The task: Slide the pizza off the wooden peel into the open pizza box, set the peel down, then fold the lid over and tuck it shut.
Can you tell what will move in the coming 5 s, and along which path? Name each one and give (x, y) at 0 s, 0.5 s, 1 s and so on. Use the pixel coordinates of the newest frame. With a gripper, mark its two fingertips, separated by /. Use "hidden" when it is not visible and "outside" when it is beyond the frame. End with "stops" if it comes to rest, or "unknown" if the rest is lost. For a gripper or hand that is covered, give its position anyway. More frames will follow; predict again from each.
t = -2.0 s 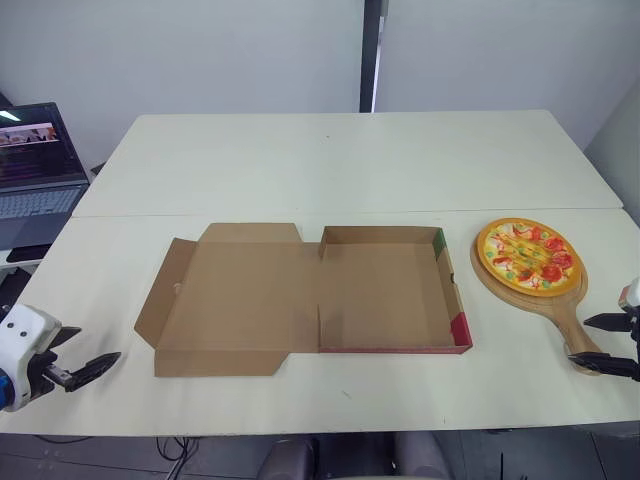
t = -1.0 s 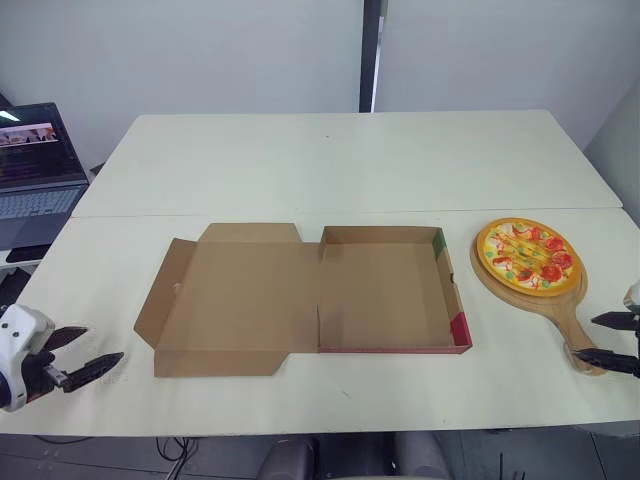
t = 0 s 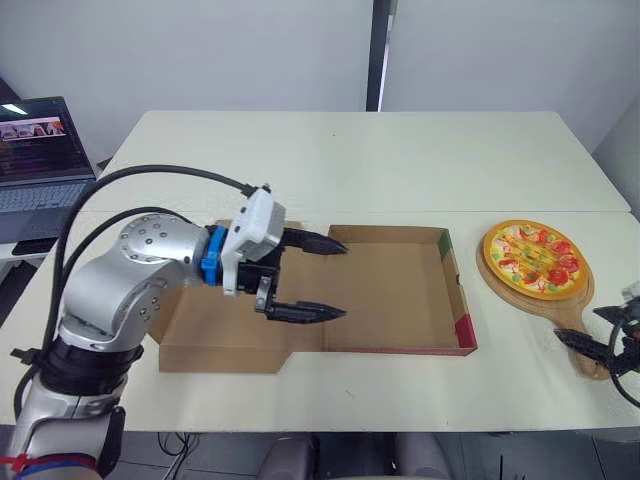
toy pizza: (535, 260) (529, 256) (523, 252) (501, 244) (460, 237) (428, 232) (421, 243) (392, 282) (390, 286) stops
wooden pizza peel: (540, 283) (535, 278) (530, 274) (510, 264) (476, 250) (448, 239) (452, 235) (467, 217) (510, 192) (523, 207) (530, 233)
left gripper: (348, 250)/(346, 313) (351, 246)/(352, 308) (354, 243)/(358, 302) (333, 240)/(340, 297) (302, 249)/(311, 303) (279, 257)/(288, 309) (282, 259)/(291, 311) (288, 258)/(298, 312) (300, 251)/(310, 305) (305, 241)/(318, 294) (308, 230)/(325, 281)
right gripper: (593, 310)/(554, 331) (579, 312)/(552, 326) (566, 315)/(550, 322) (548, 302)/(538, 309) (529, 274)/(521, 288) (515, 249)/(508, 270) (520, 240)/(514, 261) (537, 225)/(530, 247) (578, 218)/(562, 238) (583, 228)/(560, 249) (579, 241)/(548, 266)

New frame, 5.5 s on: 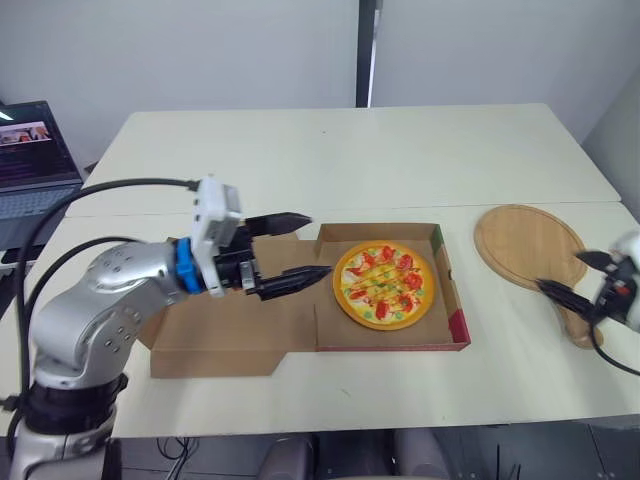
toy pizza: (383, 285) (391, 287) (391, 287) (391, 287) (391, 287) (391, 286) (390, 286) (388, 285) (377, 300) (358, 338) (352, 341)
cardboard pizza box: (301, 294) (310, 294) (312, 293) (309, 293) (306, 289) (304, 286) (301, 279) (297, 271) (313, 250) (340, 268) (341, 270)
left gripper: (312, 220)/(332, 268) (194, 281)/(221, 284) (173, 345)/(176, 375) (183, 333)/(190, 370) (185, 330)/(190, 355) (187, 328)/(189, 339) (186, 317)/(188, 323) (183, 300)/(185, 306) (203, 223)/(203, 228) (251, 187)/(249, 191) (261, 183)/(259, 188)
right gripper: (575, 255)/(536, 282) (396, 220)/(391, 271) (375, 234)/(374, 287) (372, 234)/(374, 288) (377, 227)/(378, 278) (383, 220)/(381, 269) (405, 221)/(407, 260) (439, 228)/(446, 252) (443, 263)/(447, 267) (428, 318)/(430, 323) (424, 281)/(427, 286)

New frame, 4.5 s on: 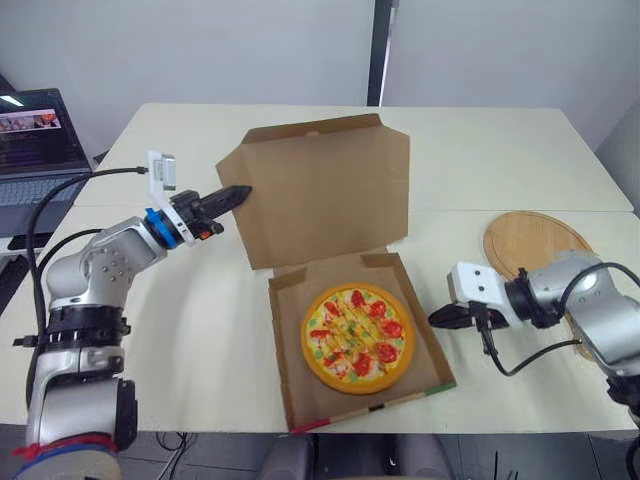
toy pizza: (358, 338) (352, 341) (347, 345) (341, 348) (344, 330) (346, 313) (348, 302) stops
wooden pizza peel: (544, 263) (544, 263) (544, 263) (544, 263) (538, 259) (532, 255) stops
cardboard pizza box: (340, 268) (341, 270) (342, 272) (343, 274) (343, 256) (344, 237) (344, 227) (344, 231) (345, 234) (344, 240) (342, 249)
left gripper: (251, 187)/(249, 191) (261, 183)/(259, 188) (272, 180)/(269, 184) (282, 176)/(279, 181) (280, 164)/(277, 169) (277, 153)/(275, 158) (275, 148)/(274, 153) (274, 154)/(273, 159) (273, 160)/(272, 165) (270, 169)/(269, 174) (265, 180)/(264, 185)
right gripper: (428, 318)/(430, 323) (424, 281)/(427, 286) (421, 245)/(424, 248) (417, 208)/(421, 211) (417, 189)/(421, 192) (417, 170)/(421, 173) (418, 162)/(421, 165) (419, 171)/(422, 174) (420, 180)/(423, 183) (419, 189)/(422, 193) (414, 200)/(417, 204)

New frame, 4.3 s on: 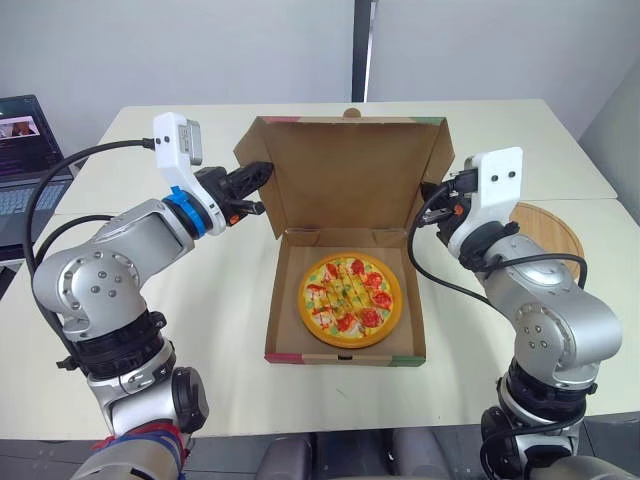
cardboard pizza box: (345, 236) (343, 245) (340, 254) (338, 263) (338, 265) (338, 266) (338, 269) (339, 275) (341, 281) (346, 287) (351, 293)
left gripper: (272, 164)/(271, 169) (267, 175)/(266, 180) (263, 187)/(261, 192) (258, 198)/(256, 203) (258, 201)/(258, 207) (256, 202)/(259, 209) (254, 206)/(260, 214) (254, 213)/(260, 222) (255, 219)/(261, 229) (259, 225)/(264, 235) (263, 230)/(268, 240)
right gripper: (421, 185)/(424, 189) (416, 196)/(419, 200) (411, 206)/(413, 211) (406, 217)/(408, 222) (406, 218)/(408, 223) (406, 219)/(408, 224) (406, 221)/(408, 227) (405, 227)/(407, 233) (411, 237)/(410, 244) (443, 261)/(430, 276) (476, 286)/(450, 308)

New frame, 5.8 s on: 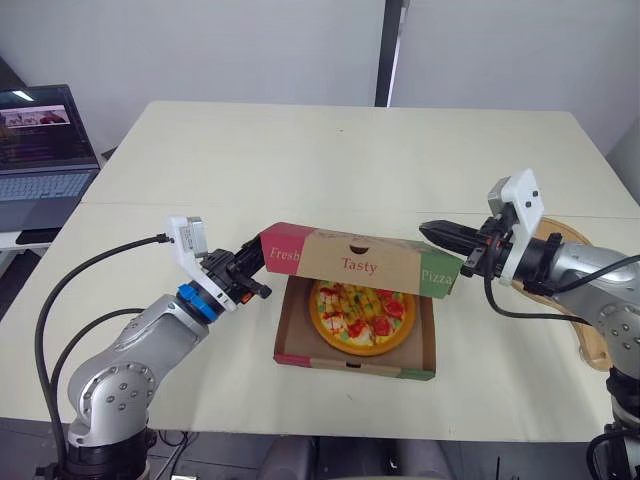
toy pizza: (362, 307) (355, 309) (355, 309) (352, 309) (349, 308) (348, 306) (348, 306) hidden hidden (348, 306) hidden
wooden pizza peel: (551, 272) (545, 265) (545, 265) (544, 263) (542, 259) stops
cardboard pizza box: (358, 298) (350, 302) (349, 303) (347, 303) stops
left gripper: (267, 234)/(272, 245) (262, 268)/(283, 291) (237, 221)/(244, 230) (299, 221)/(299, 225) (323, 236)/(322, 240) (331, 241)/(330, 245) (335, 253)/(334, 257) (337, 269)/(336, 273) (338, 275)/(337, 279) (339, 283)/(337, 286) (338, 292)/(336, 295)
right gripper: (420, 226)/(419, 230) (412, 234)/(412, 238) (411, 239)/(411, 243) (409, 241)/(409, 245) (429, 254)/(429, 259) (432, 277)/(432, 281) (436, 281)/(436, 285) (443, 281)/(441, 293) (417, 285)/(410, 319) (414, 287)/(402, 331) (447, 284)/(431, 323)

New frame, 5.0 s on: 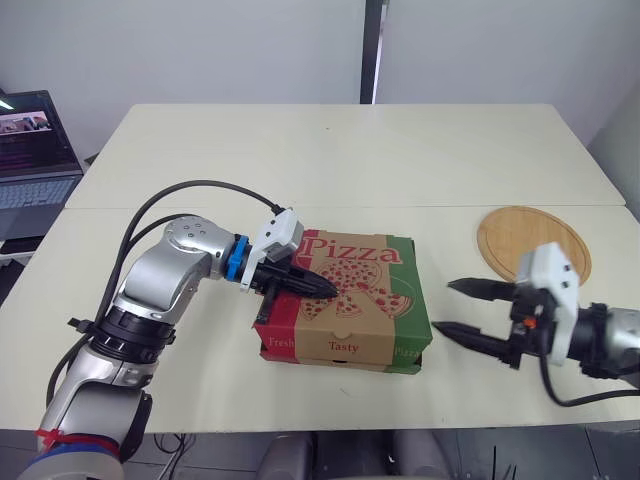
left gripper: (338, 292)/(336, 295) (338, 291)/(336, 294) (338, 292)/(335, 295) (338, 293)/(336, 296) (338, 293)/(336, 296) (339, 293)/(337, 297) (340, 296)/(338, 300) (339, 298)/(337, 302) (339, 295)/(337, 299) (304, 289)/(303, 293) (254, 283)/(253, 287)
right gripper: (447, 284)/(431, 323) (426, 313)/(426, 317) (421, 320)/(421, 324) (420, 319)/(418, 340) (403, 309)/(397, 355) (387, 303)/(380, 348) (388, 303)/(379, 345) (389, 304)/(379, 345) (382, 309)/(376, 335) (367, 317)/(367, 321) (366, 314)/(366, 318)

